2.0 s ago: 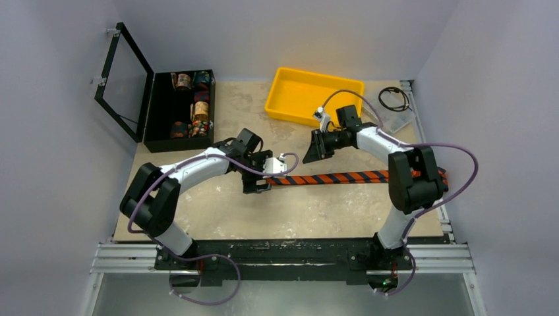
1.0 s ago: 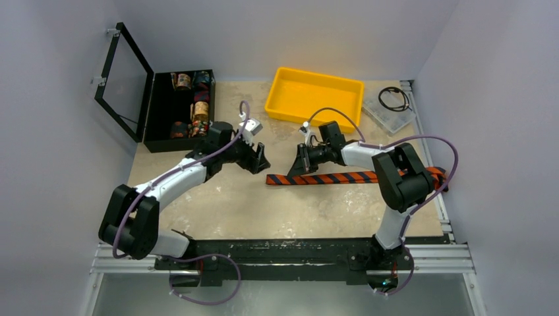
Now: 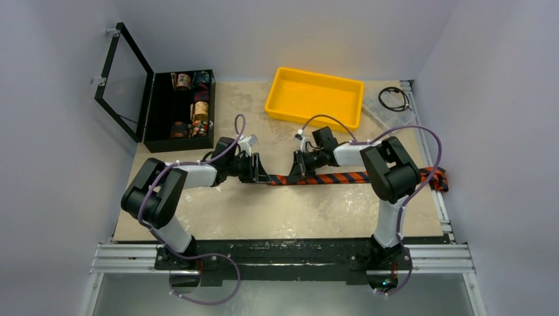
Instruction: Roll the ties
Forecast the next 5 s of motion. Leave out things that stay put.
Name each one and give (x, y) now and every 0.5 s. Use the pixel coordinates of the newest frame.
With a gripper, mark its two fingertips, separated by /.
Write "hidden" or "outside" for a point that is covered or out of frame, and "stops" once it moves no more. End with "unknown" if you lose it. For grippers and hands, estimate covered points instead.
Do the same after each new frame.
robot's left gripper: (266, 181)/(271, 181) (271, 179)/(271, 179) (291, 176)/(291, 176) (290, 177)/(290, 177) (289, 176)/(289, 176) (289, 174)/(289, 174) (292, 174)/(292, 174) (297, 177)/(298, 177) stops
robot's right gripper: (287, 183)/(287, 183) (287, 182)/(287, 182) (287, 183)/(287, 183) (287, 183)/(287, 183) (291, 180)/(291, 180) (292, 184)/(292, 184) (301, 179)/(303, 179) (299, 179)/(304, 179) (301, 179)/(305, 179) (300, 178)/(304, 178) (301, 177)/(301, 177)

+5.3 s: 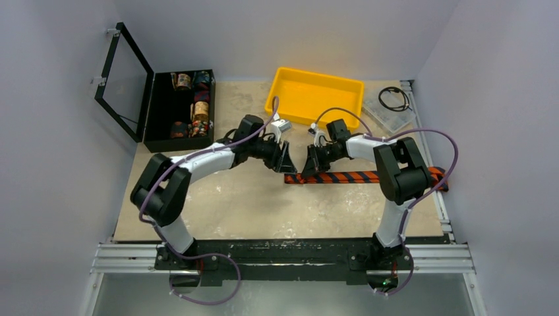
robot's left gripper: (291, 168)/(297, 172) (291, 172)/(290, 192) (296, 171)/(293, 189) (294, 176)/(293, 187) (296, 181)/(296, 188) (297, 181)/(297, 187) (297, 182)/(297, 187) (296, 178)/(296, 189) (288, 178)/(290, 193) (295, 182)/(296, 188) (295, 182)/(296, 186)

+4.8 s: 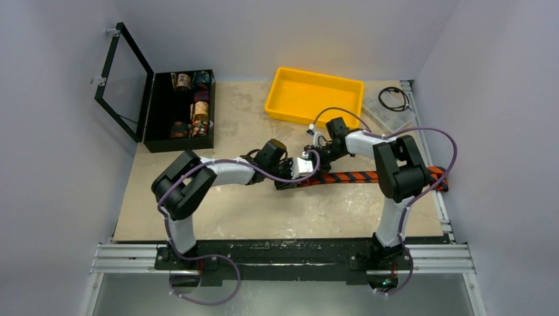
robot's left gripper: (295, 182)/(296, 186) (295, 182)/(295, 185) (294, 180)/(295, 186) (288, 178)/(291, 192) (294, 177)/(297, 189) (294, 182)/(294, 186) (294, 182)/(294, 187) (287, 180)/(289, 191) (292, 182)/(294, 190) (306, 176)/(307, 183) (303, 179)/(304, 184)

